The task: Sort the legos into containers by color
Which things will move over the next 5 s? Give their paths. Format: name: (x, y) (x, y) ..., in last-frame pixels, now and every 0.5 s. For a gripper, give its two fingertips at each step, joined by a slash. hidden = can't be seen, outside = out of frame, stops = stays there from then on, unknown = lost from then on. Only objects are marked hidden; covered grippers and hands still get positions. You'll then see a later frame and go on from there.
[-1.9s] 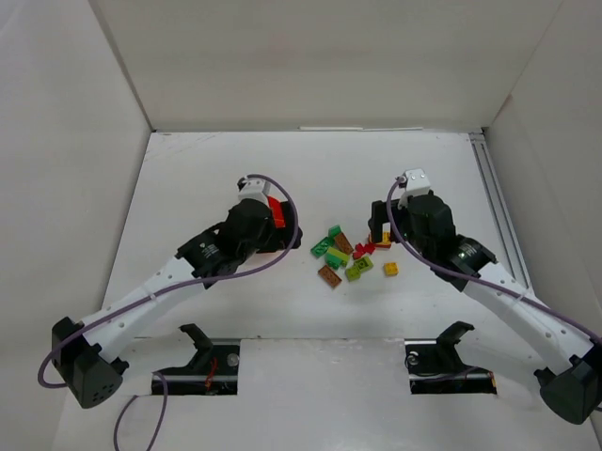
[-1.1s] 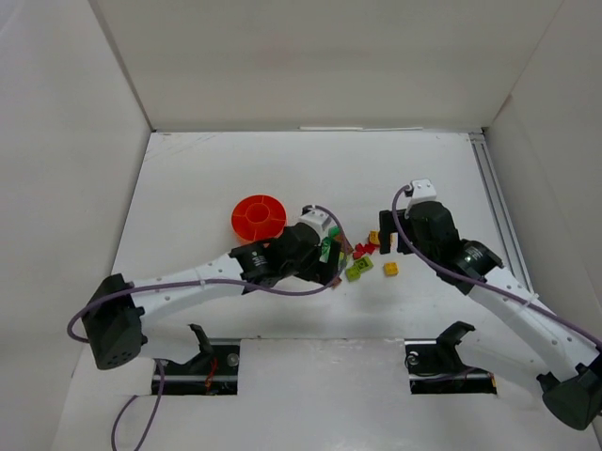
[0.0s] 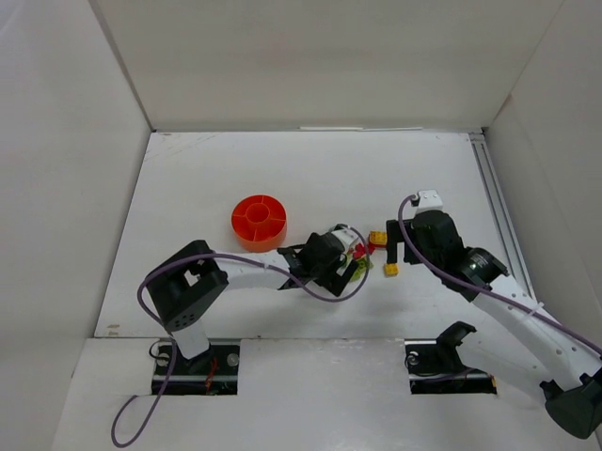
robot's left gripper: (317, 264)/(343, 284) (320, 271)/(336, 284) (282, 217)/(307, 217) (265, 232)/(295, 226) (238, 253)/(269, 234) (228, 261)/(258, 241) (220, 263)/(250, 243) (215, 263)/(244, 241) (209, 264)/(236, 241) stops
robot's right gripper: (388, 245)/(421, 240) (393, 243)/(427, 239) (395, 241)/(429, 237) (352, 249)/(376, 235) (293, 266)/(319, 256) (302, 271)/(327, 271) (309, 267)/(323, 268) (305, 258)/(315, 257) (268, 218)/(278, 214) (259, 210)/(269, 206) (256, 215)/(274, 208)

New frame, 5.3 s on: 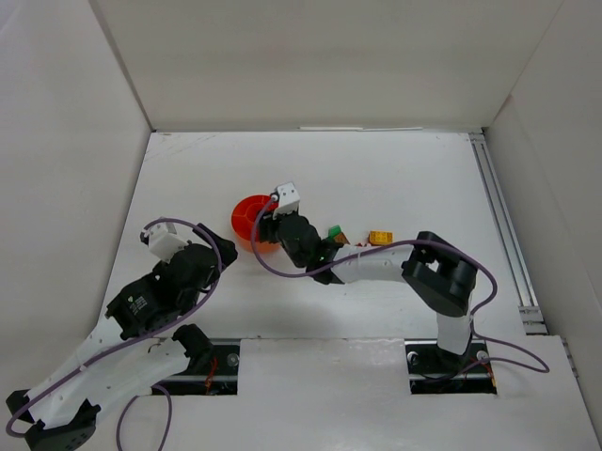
robot's left gripper: (204, 266)/(232, 243) (221, 257)/(254, 241) (289, 238)/(321, 225) (335, 245)/(361, 228) (329, 247)/(350, 229) (329, 245)/(349, 229) (335, 238)/(355, 222) (331, 241)/(349, 227) (333, 242)/(347, 231) (336, 240)/(344, 235) (333, 229)/(341, 225)
robot's right gripper: (256, 216)/(275, 209) (284, 214)/(305, 207) (387, 226)/(413, 231) (436, 234)/(463, 246) (439, 239)/(468, 250) stops

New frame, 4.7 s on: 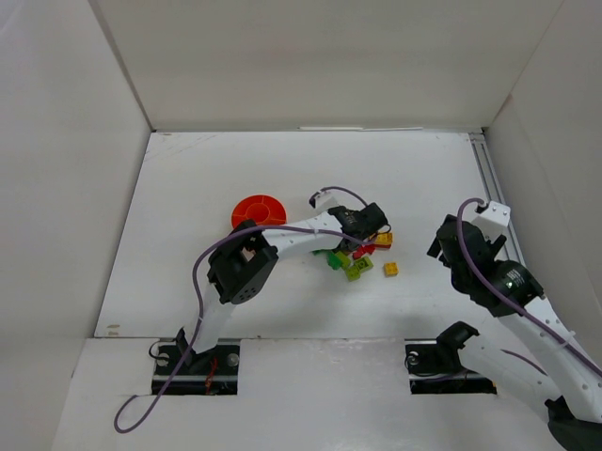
robot's left gripper: (336, 240)/(343, 235) (320, 209)/(329, 204) (258, 238)/(266, 232) (248, 223)/(256, 217) (251, 225)/(258, 218) (249, 231)/(263, 219) (252, 231)/(283, 210) (262, 194)/(296, 183) (249, 225)/(281, 215) (230, 235)/(260, 221) (232, 236)/(262, 222)
robot's right gripper: (441, 239)/(470, 250) (444, 238)/(473, 250) (436, 236)/(466, 246) (431, 233)/(461, 242) (431, 233)/(460, 242) (434, 232)/(463, 241) (430, 232)/(463, 240) (401, 232)/(433, 229) (341, 235)/(365, 223) (326, 232)/(344, 223) (329, 233)/(339, 229)

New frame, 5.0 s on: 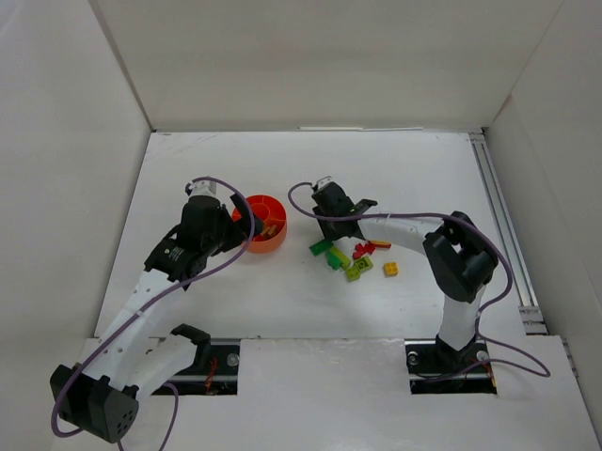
robot's left gripper: (232, 236)/(262, 222) (227, 238)/(257, 223) (200, 250)/(226, 223) (193, 252)/(217, 223) (191, 253)/(216, 225) (190, 254)/(214, 225) (192, 252)/(218, 225) (216, 238)/(247, 225) (265, 235)/(294, 239) (294, 232)/(321, 251) (301, 237)/(319, 260)
robot's right gripper: (329, 233)/(339, 229) (320, 223)/(329, 218) (252, 220)/(258, 210) (236, 221)/(241, 210) (239, 224)/(243, 214) (242, 230)/(248, 215) (248, 234)/(256, 216) (303, 242)/(319, 226) (354, 222)/(374, 213) (379, 220)/(399, 213) (386, 221)/(407, 214)

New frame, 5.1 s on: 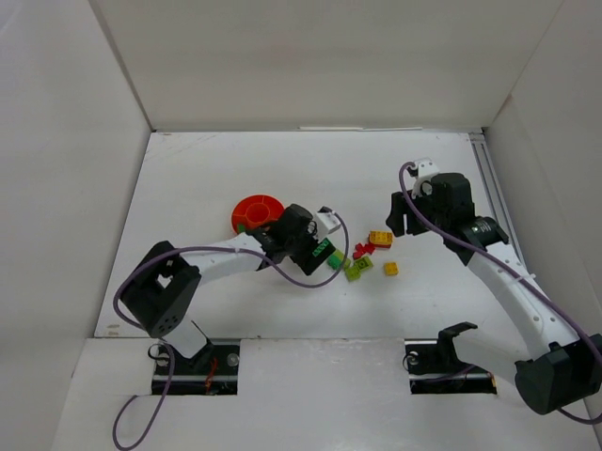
robot's left gripper: (302, 239)/(319, 262) (310, 237)/(324, 255) (319, 241)/(326, 250) (315, 229)/(322, 234) (272, 213)/(282, 212) (238, 222)/(248, 216) (234, 221)/(264, 207) (258, 225)/(292, 218) (258, 230)/(291, 225) (255, 232)/(289, 228) (253, 232)/(287, 227)
robot's right gripper: (387, 221)/(407, 214) (389, 221)/(410, 215) (393, 220)/(413, 215) (393, 222)/(414, 217) (391, 222)/(411, 217) (386, 225)/(406, 219) (385, 225)/(404, 219) (343, 257)/(360, 243) (346, 266)/(357, 254) (339, 264)/(348, 253) (337, 260)/(342, 254)

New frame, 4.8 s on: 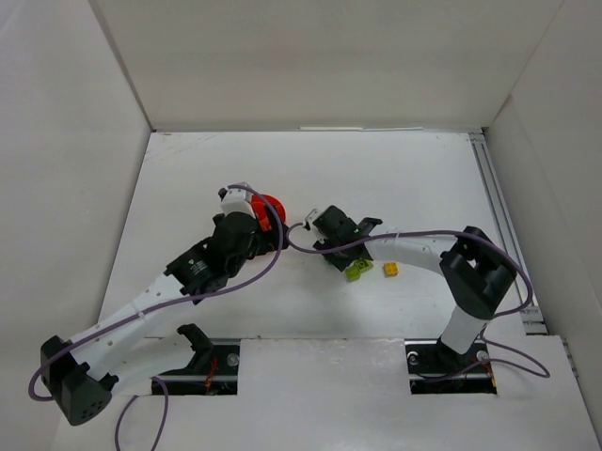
green square lego brick: (331, 258) (328, 250) hidden hidden (309, 219) (308, 215) (304, 214) (301, 214) hidden hidden hidden
long lime lego brick: hidden hidden hidden (316, 222) (316, 218) (316, 214) (317, 207) (327, 199) (347, 191) (358, 186) (357, 188)
robot's left gripper: (253, 232)/(287, 228) (262, 232)/(295, 230) (297, 230)/(323, 234) (302, 227)/(323, 228) (296, 221)/(315, 219) (303, 218)/(316, 217) (307, 217)/(314, 216) (295, 226)/(303, 225) (261, 229)/(271, 225) (243, 226)/(251, 221) (246, 224)/(255, 219)
robot's right gripper: (338, 262)/(344, 254) (335, 253)/(341, 247) (322, 237)/(328, 232) (317, 237)/(322, 232) (315, 236)/(320, 231) (316, 226)/(322, 221) (316, 226)/(322, 221) (357, 190)/(365, 189) (360, 195)/(367, 193) (361, 198)/(368, 196) (360, 200)/(368, 198)

